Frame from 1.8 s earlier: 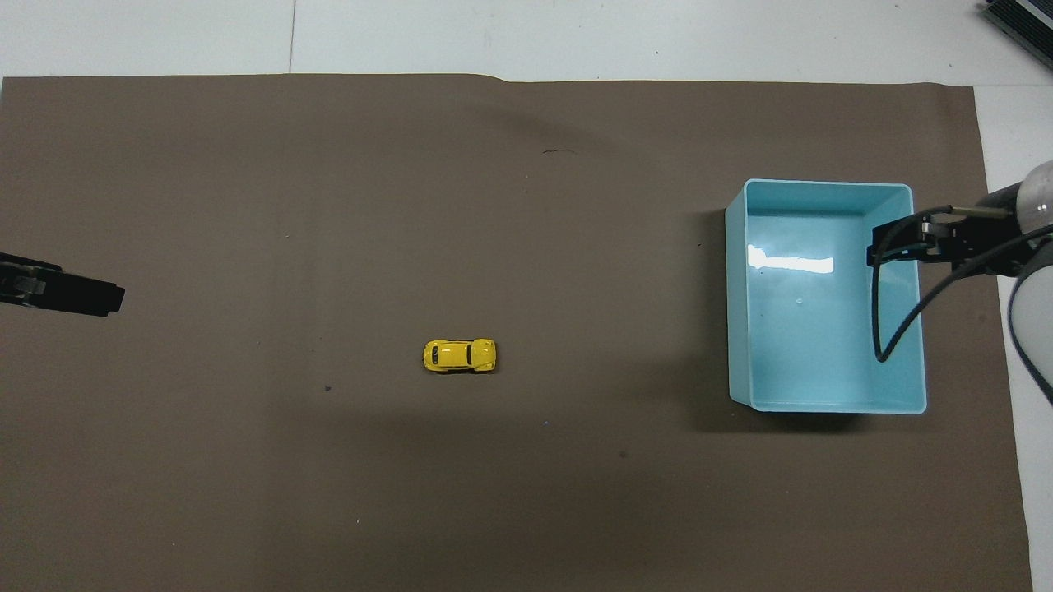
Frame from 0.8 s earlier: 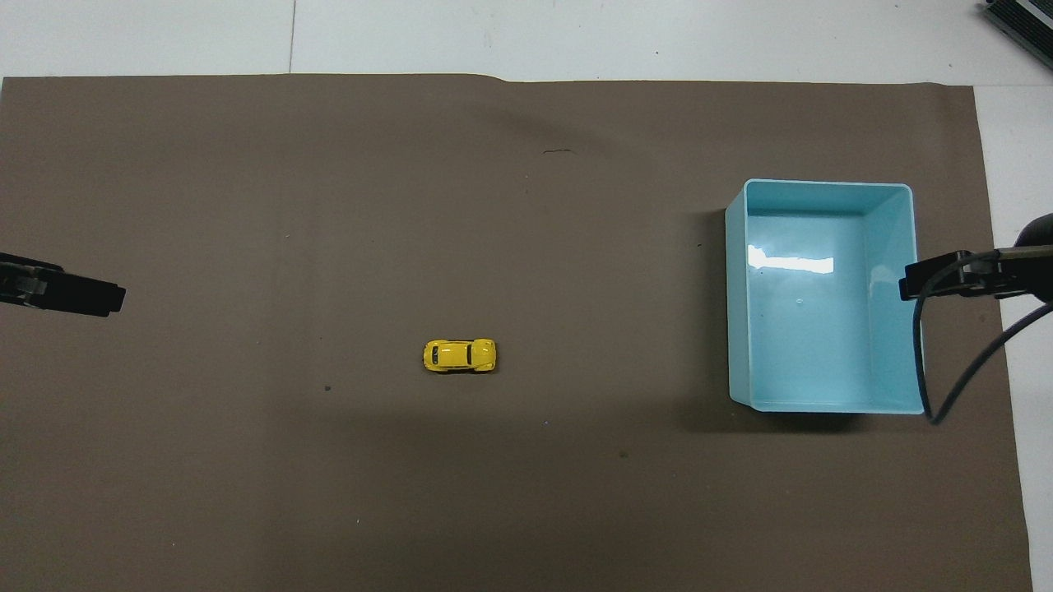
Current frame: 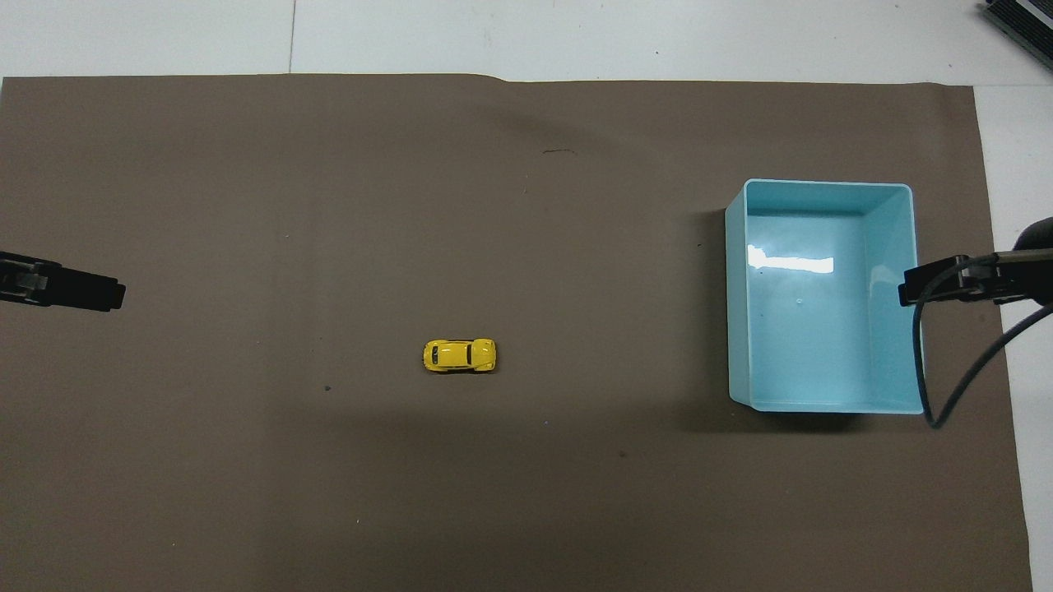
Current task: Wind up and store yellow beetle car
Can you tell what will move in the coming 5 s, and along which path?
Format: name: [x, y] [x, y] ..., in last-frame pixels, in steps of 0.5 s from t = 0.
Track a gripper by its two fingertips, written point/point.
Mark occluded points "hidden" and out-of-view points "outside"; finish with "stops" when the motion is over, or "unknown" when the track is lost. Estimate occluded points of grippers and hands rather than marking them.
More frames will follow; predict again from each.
robot's left gripper: [109, 294]/[10, 278] [135, 278]/[34, 295] [203, 266]/[118, 321] [244, 260]/[205, 346] [269, 261]/[269, 346] [365, 278]/[379, 350] [446, 308]/[464, 367] [442, 316]/[463, 371] [443, 316]/[465, 370] [455, 332]/[464, 359] [451, 329]/[459, 357]

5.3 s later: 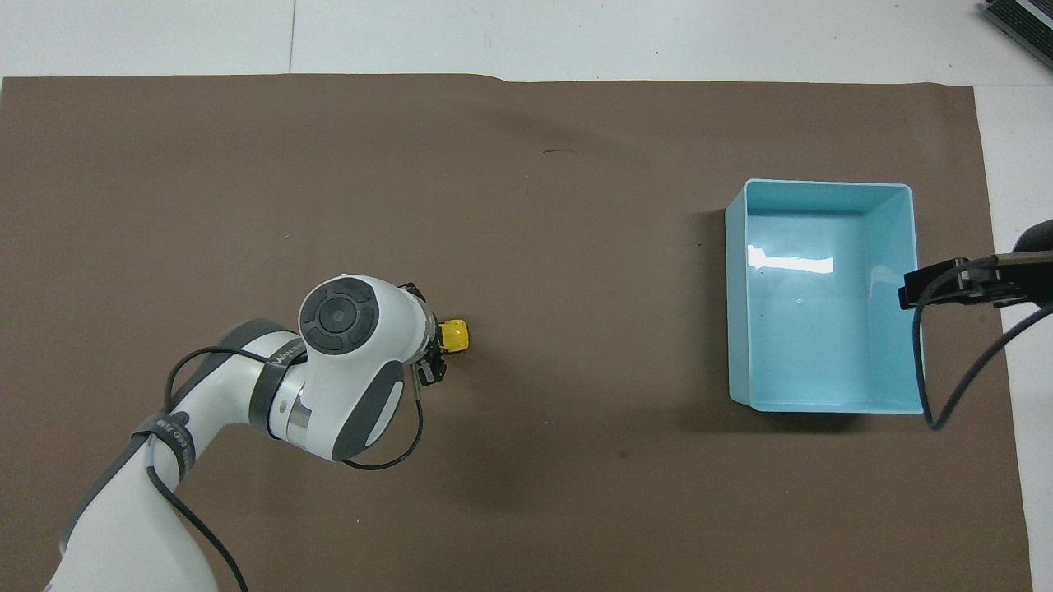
yellow beetle toy car: [433, 337] [360, 317] [359, 313] [429, 309] [608, 304] [685, 299] stops
robot's left gripper: [427, 320]/[436, 347] [351, 300]/[358, 327] [339, 296]/[346, 324] [304, 246]/[318, 306] [301, 247]/[315, 306] [301, 240]/[312, 301] [271, 198]/[276, 267] [252, 199]/[230, 269] [224, 220]/[176, 276] [226, 239]/[155, 254] [184, 260]/[99, 257]
robot's right gripper: [996, 296]/[908, 297] [996, 296]/[908, 298] [996, 296]/[908, 298] [996, 296]/[908, 298] [996, 296]/[908, 298] [995, 296]/[907, 298] [995, 296]/[907, 298] [989, 298]/[900, 295] [961, 306]/[872, 286] [895, 288]/[819, 246] [836, 284]/[779, 223]

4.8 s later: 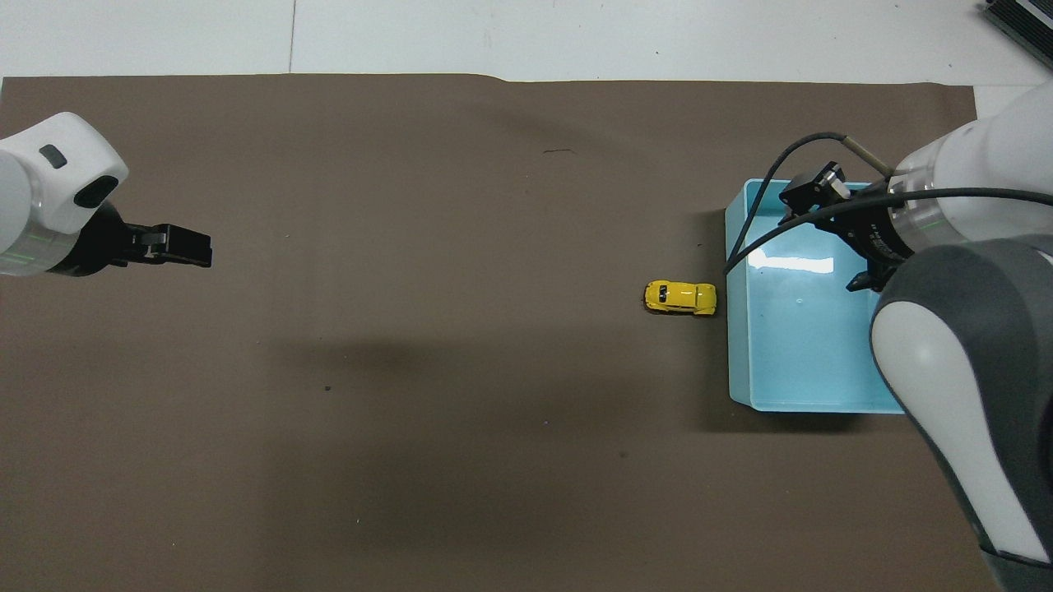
yellow beetle toy car: [680, 298] [680, 298] [680, 298] [680, 298] [680, 298] [680, 298] [674, 301] [662, 301] [675, 295] [685, 299] [732, 299]
robot's left gripper: [201, 255]/[122, 256] [141, 271]/[47, 263] [86, 303]/outside [102, 312]/outside [92, 310]/outside stops
robot's right gripper: [853, 279]/[789, 223] [803, 295]/[761, 229] [761, 283]/[740, 216] [726, 289]/[719, 225] [699, 310]/[697, 253] [686, 319]/[685, 264] [681, 310]/[681, 281] [666, 315]/[665, 286] [684, 310]/[677, 277] [699, 313]/[680, 281] [748, 307]/[716, 283]

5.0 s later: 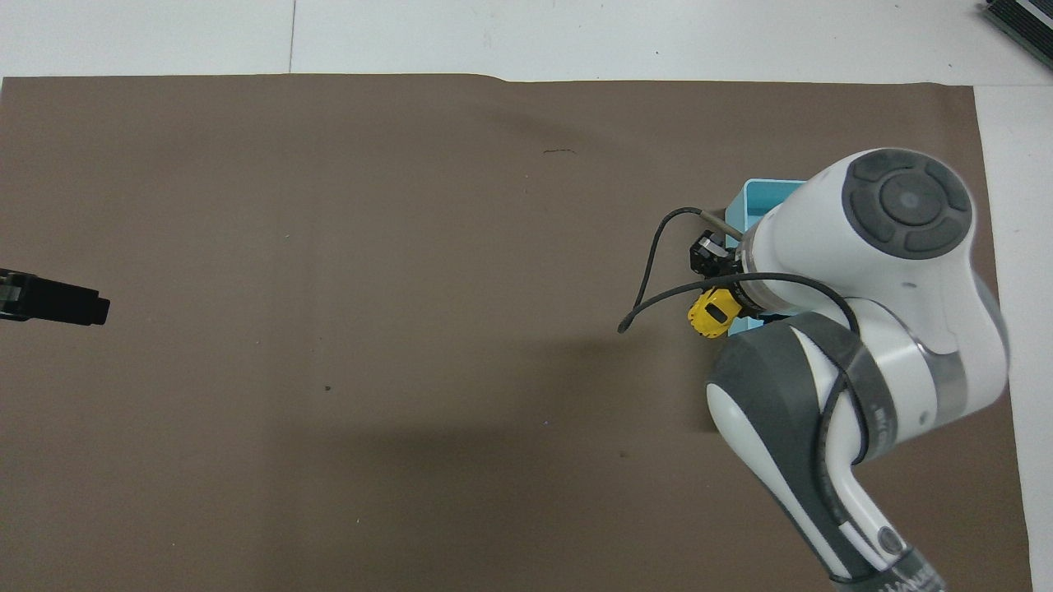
yellow beetle toy car: [729, 299] [786, 295] [844, 294] [870, 295] [850, 296] [826, 301] [816, 310] [807, 322] [791, 322] stops
robot's right gripper: [743, 307]/[712, 284] [802, 299]/[764, 286] [858, 294]/[820, 287] [896, 296]/[859, 293] [869, 294]/[835, 293] [841, 300]/[810, 300] [831, 308]/[800, 309] [823, 319]/[792, 321] [837, 301]/[777, 307] [893, 274]/[826, 277] [965, 271]/[886, 267]

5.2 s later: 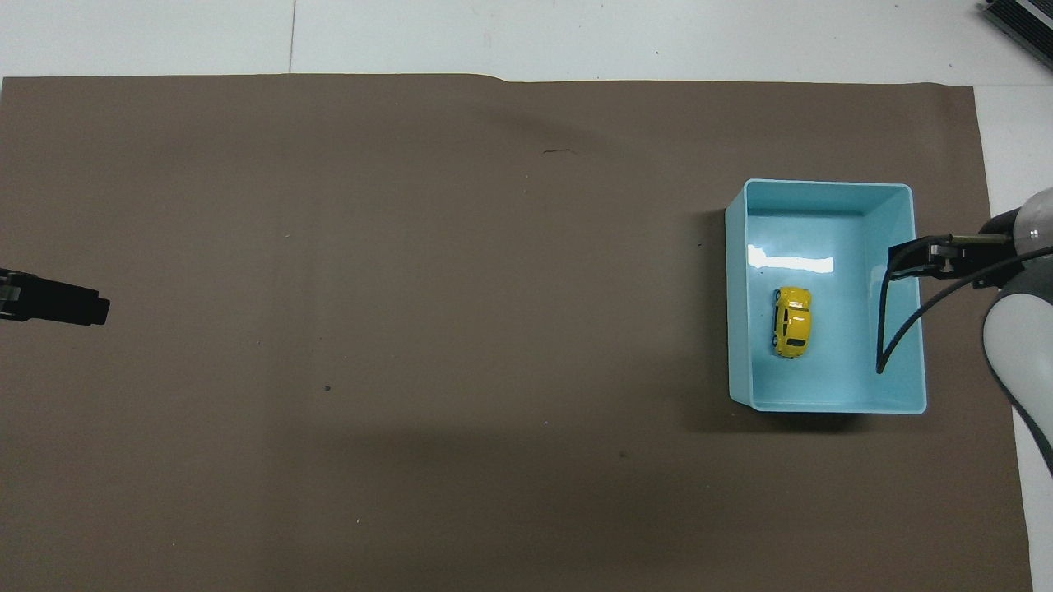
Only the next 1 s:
robot's right gripper: [976, 277]/[895, 271] [1009, 291]/[921, 282] [1028, 293]/[936, 283]

